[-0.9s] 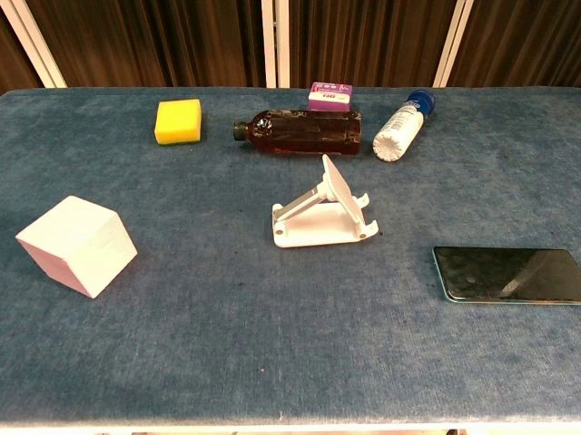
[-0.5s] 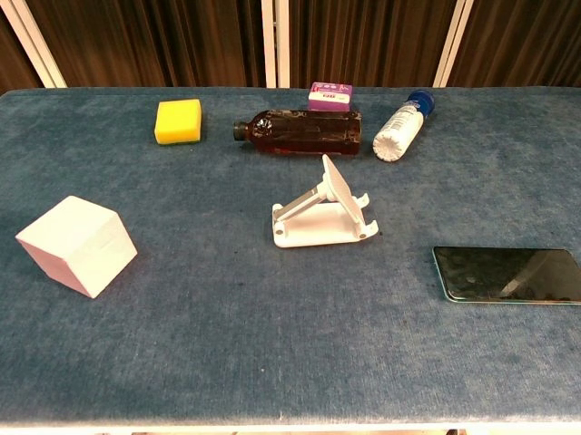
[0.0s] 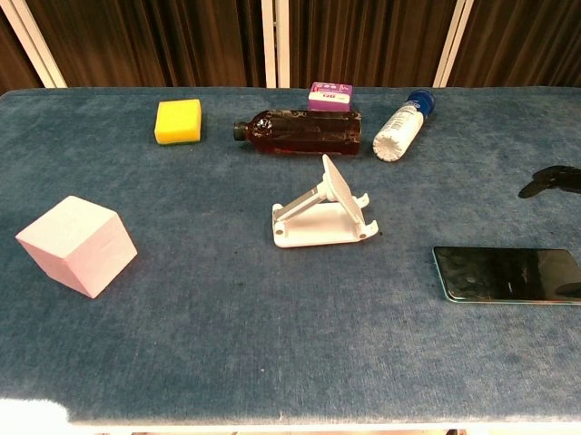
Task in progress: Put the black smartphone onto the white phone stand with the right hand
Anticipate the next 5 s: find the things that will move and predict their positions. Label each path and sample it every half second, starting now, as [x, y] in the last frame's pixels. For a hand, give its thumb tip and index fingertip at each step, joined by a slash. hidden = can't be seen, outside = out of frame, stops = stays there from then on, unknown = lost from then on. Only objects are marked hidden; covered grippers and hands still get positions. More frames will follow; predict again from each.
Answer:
black smartphone: [512, 275] [512, 275] [511, 274] [493, 255] [462, 213] [398, 166] [345, 143] [341, 152] [342, 162] [339, 171] [336, 170]
right robot hand: [556, 291]/[521, 195] [494, 315]/[457, 237] [484, 308]/[458, 250] [465, 282]/[448, 228] [441, 236]/[423, 178] [384, 182]/[362, 126] [333, 149]/[314, 97] [330, 156]/[315, 103] [328, 158]/[315, 105] [342, 147]/[326, 69] [470, 119]/[446, 26]

